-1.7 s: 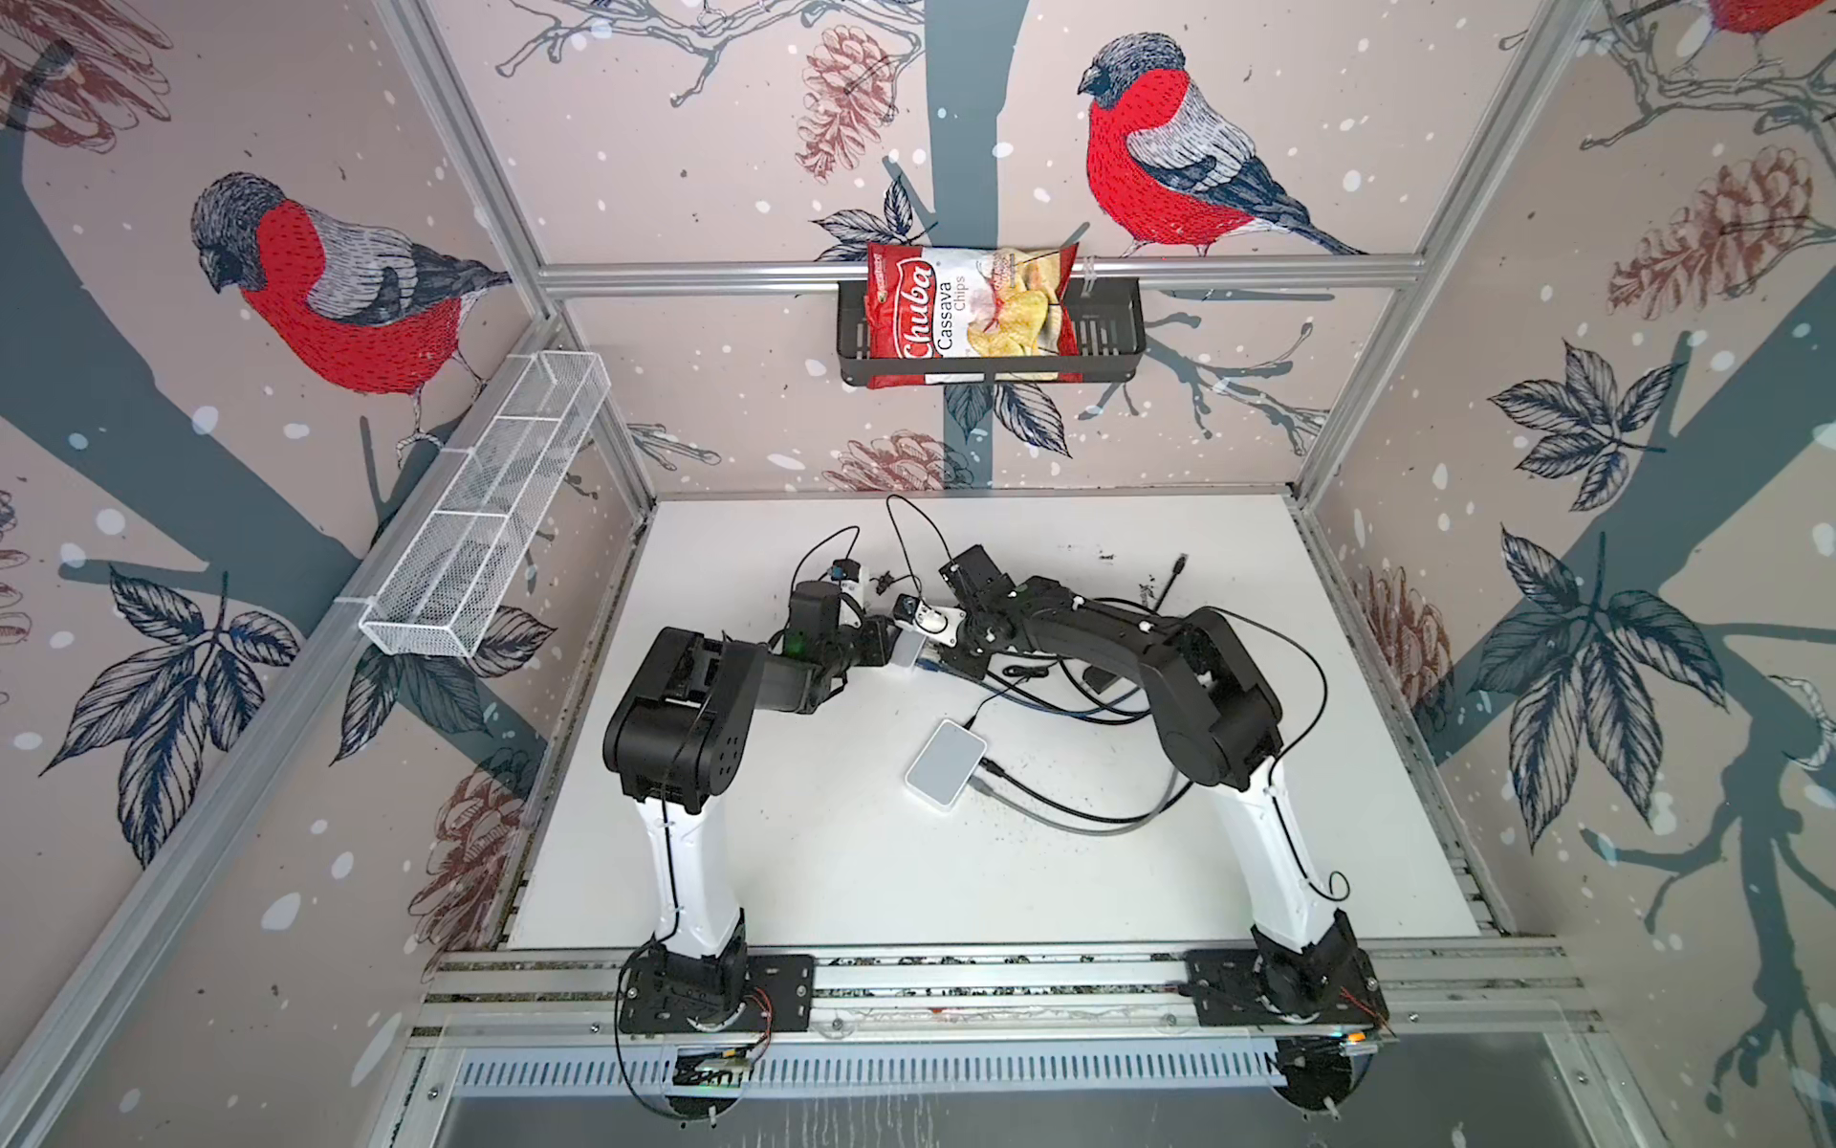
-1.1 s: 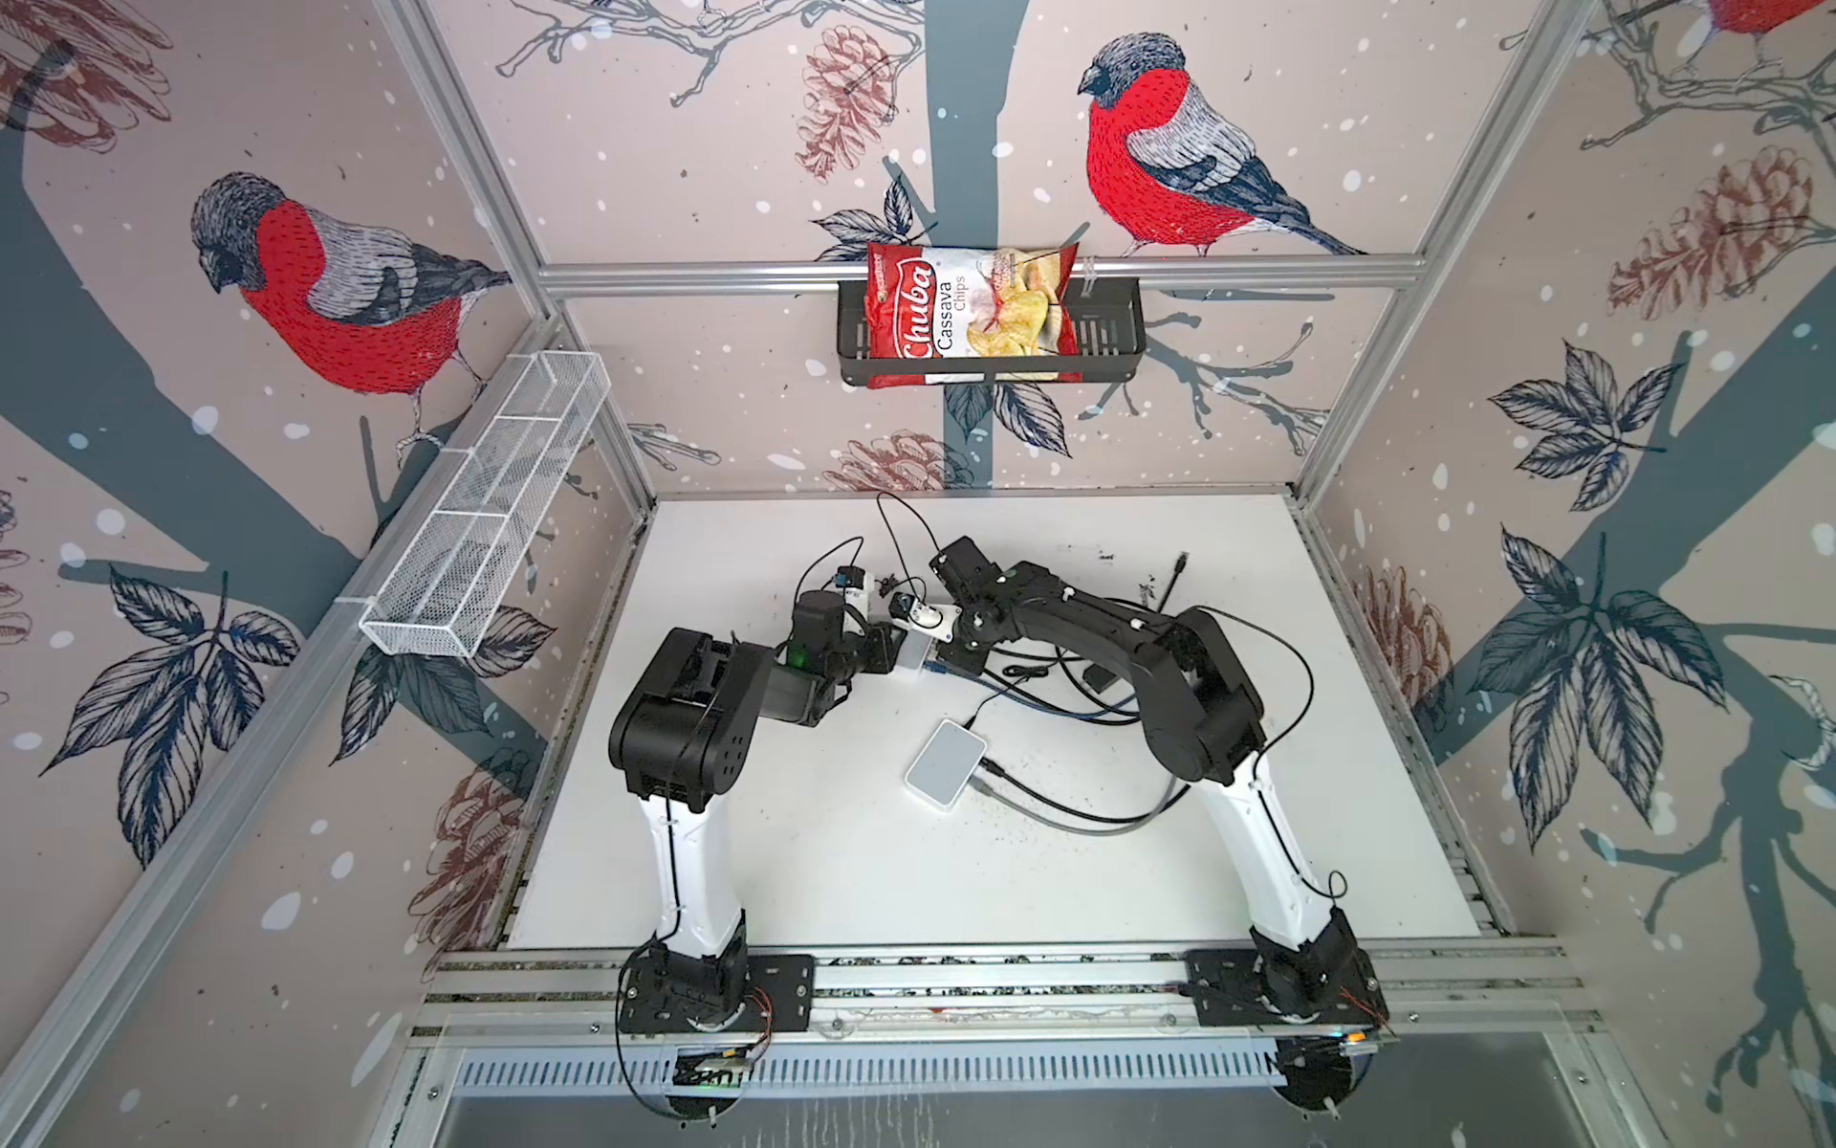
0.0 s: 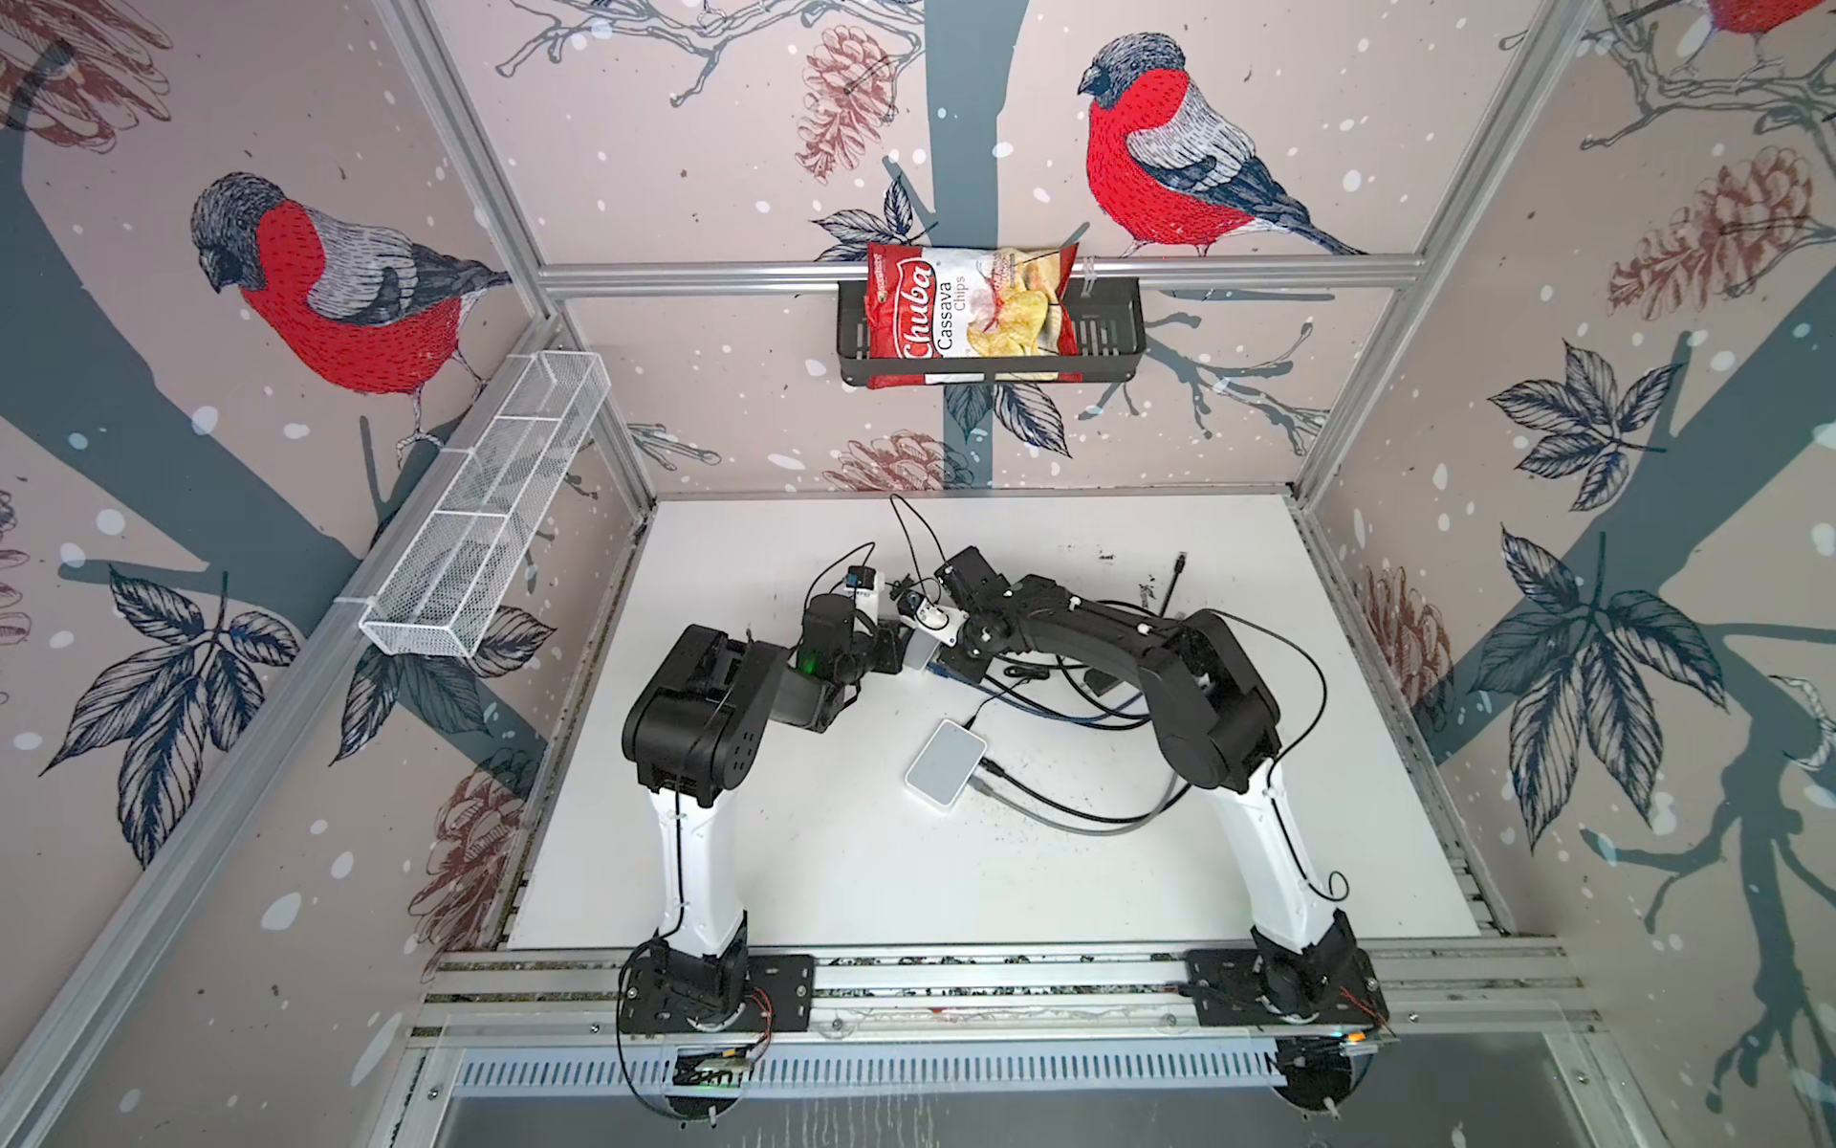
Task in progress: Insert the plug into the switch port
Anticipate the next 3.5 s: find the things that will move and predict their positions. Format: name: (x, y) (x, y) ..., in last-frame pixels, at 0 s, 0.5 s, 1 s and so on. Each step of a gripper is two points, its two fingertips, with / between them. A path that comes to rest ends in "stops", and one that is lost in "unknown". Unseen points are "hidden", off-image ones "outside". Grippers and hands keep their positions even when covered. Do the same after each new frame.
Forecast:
robot's left gripper: (903, 628)/(918, 629) (882, 627)/(914, 627) (867, 617)/(915, 616) (864, 608)/(913, 610) (855, 598)/(907, 602) (755, 628)/(824, 623) (700, 665)/(769, 651) (690, 666)/(759, 651)
robot's right gripper: (945, 660)/(947, 656) (940, 661)/(943, 655) (937, 670)/(957, 627) (941, 676)/(967, 623) (972, 615)/(1010, 568) (1140, 623)/(1207, 613) (1187, 632)/(1255, 637) (1223, 638)/(1293, 654)

